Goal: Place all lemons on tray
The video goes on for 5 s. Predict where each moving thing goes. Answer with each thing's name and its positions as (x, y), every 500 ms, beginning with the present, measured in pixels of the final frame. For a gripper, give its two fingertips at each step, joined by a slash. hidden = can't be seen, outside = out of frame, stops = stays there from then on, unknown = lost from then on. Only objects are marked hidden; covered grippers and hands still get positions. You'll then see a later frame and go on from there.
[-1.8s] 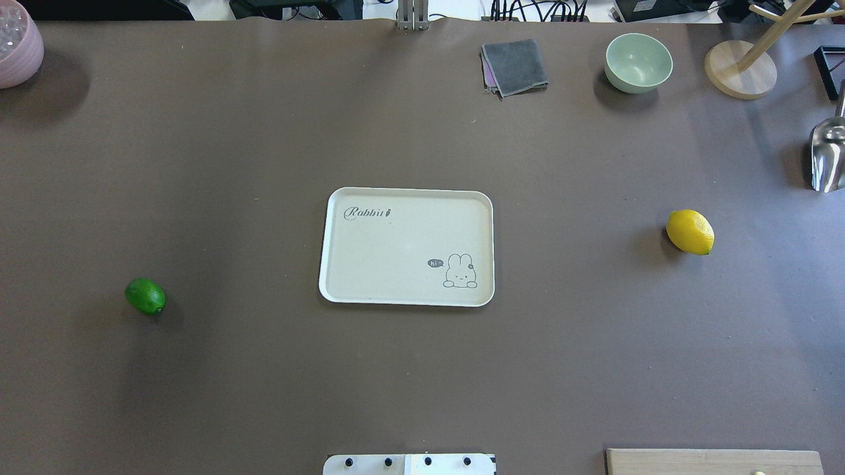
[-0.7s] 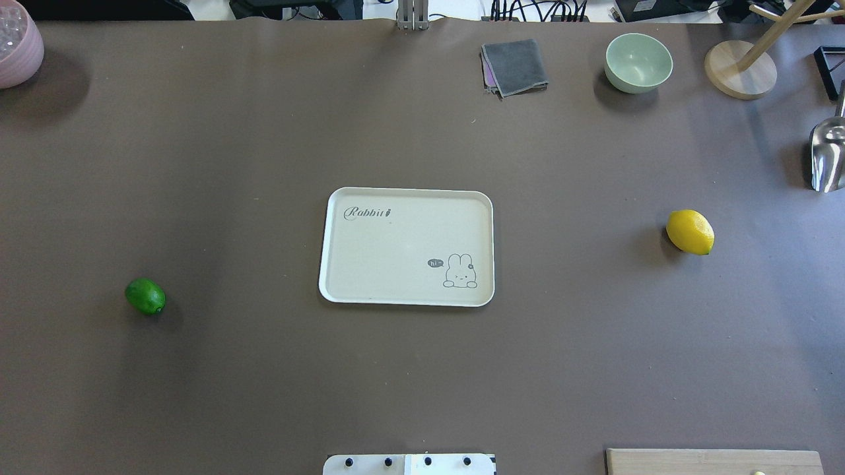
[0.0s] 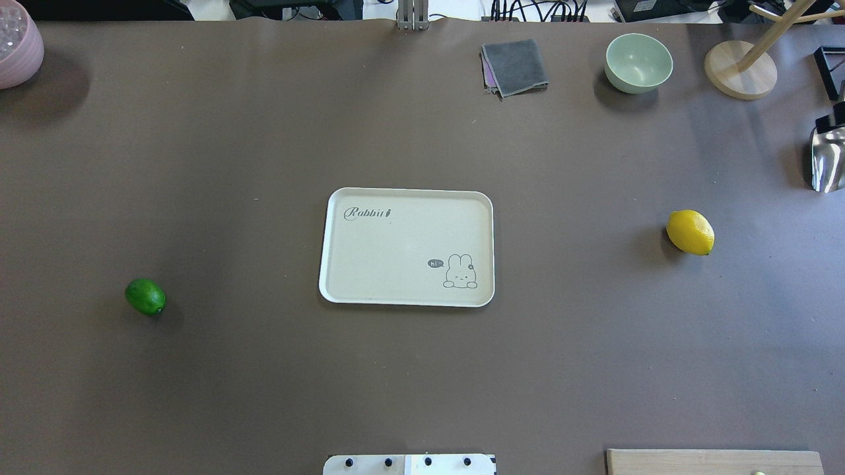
yellow lemon: (691, 232) (691, 232) (691, 232) (691, 232) (691, 232) (690, 232) (680, 227) (608, 203) (493, 226) (459, 237) (463, 239)
robot's right gripper: (823, 127)/outside (702, 176)/(748, 160) (686, 195)/(730, 177) (684, 222)/(726, 204) (678, 238)/(719, 220) (675, 243)/(712, 226) (663, 236)/(691, 223) (594, 200)/(628, 195) (465, 219)/(501, 225) (441, 230)/(475, 236) (446, 234)/(480, 238)

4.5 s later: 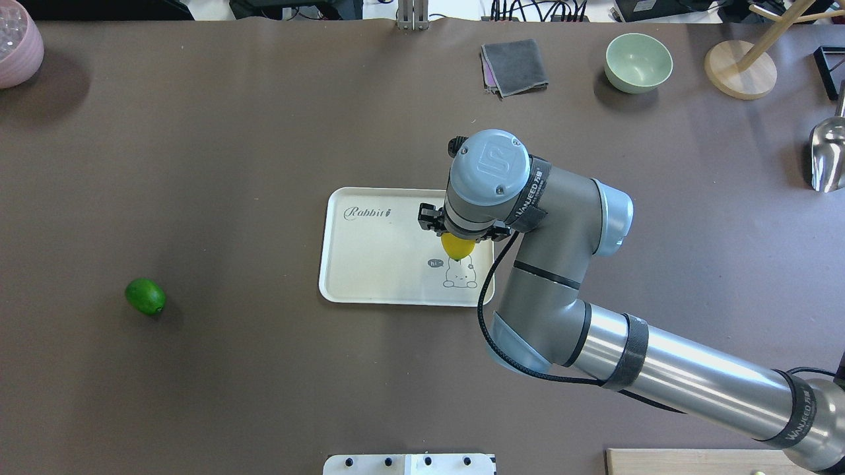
robot's left gripper: outside outside outside (23, 193)/(57, 207) (72, 263)/(110, 268) (106, 289)/(145, 288) (105, 299)/(150, 296) (104, 297)/(151, 292) (116, 289)/(163, 286) (107, 279)/(154, 284) (126, 272)/(173, 276)
robot's right gripper: (442, 231)/(476, 236) (446, 234)/(480, 238) (461, 189)/(511, 196) (525, 166)/(577, 168) (559, 155)/(612, 156) (567, 149)/(620, 150) (570, 147)/(623, 149) (571, 146)/(625, 149) (575, 148)/(628, 150) stops

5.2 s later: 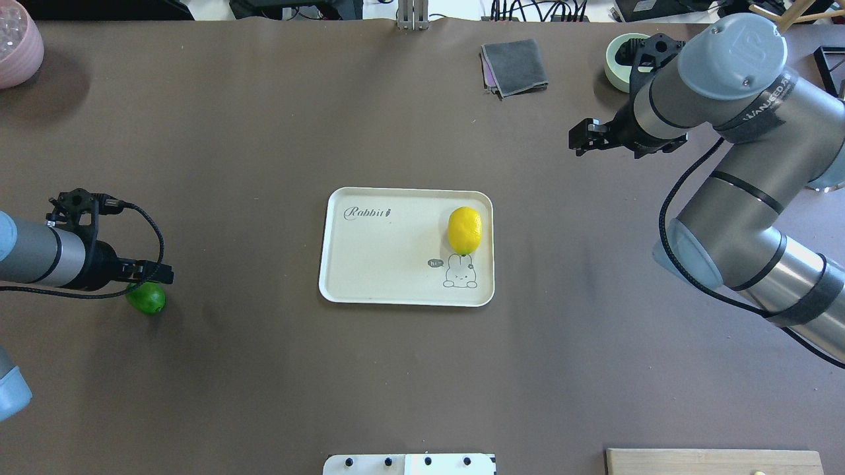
green lime: (145, 296) (147, 296) (148, 296) (150, 297) (155, 297) (190, 280) (269, 243) (326, 231) (349, 239) (354, 249) (358, 259)
robot's left gripper: (123, 274)/(170, 277) (120, 280)/(168, 283) (124, 285)/(171, 289) (129, 294)/(175, 299) (138, 297)/(171, 301) (169, 284)/(201, 288) (259, 241)/(291, 244) (313, 224)/(346, 225) (335, 240)/(368, 242) (340, 251)/(373, 253) (342, 246)/(384, 248)

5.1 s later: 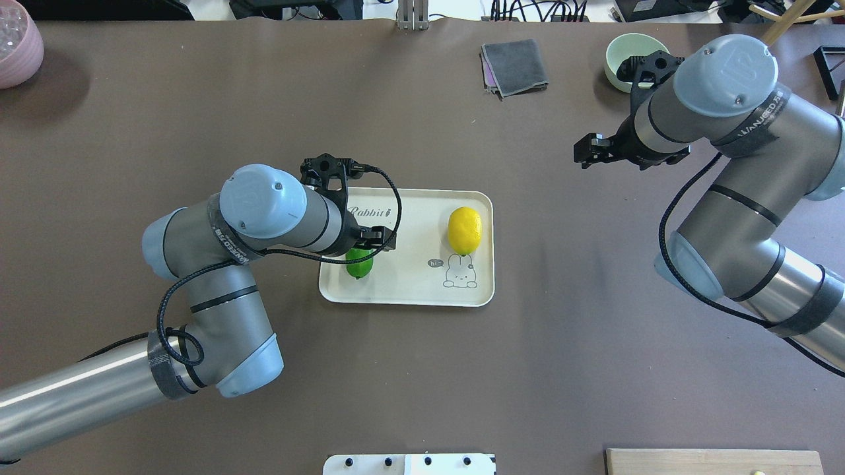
robot's left gripper: (341, 242)/(384, 244) (289, 199)/(339, 199) (155, 144)/(209, 162) (17, 137)/(71, 158) outside outside outside outside outside outside outside
robot's right gripper: (586, 163)/(638, 164) (618, 145)/(672, 145) (788, 151)/(842, 138) outside outside outside outside stops

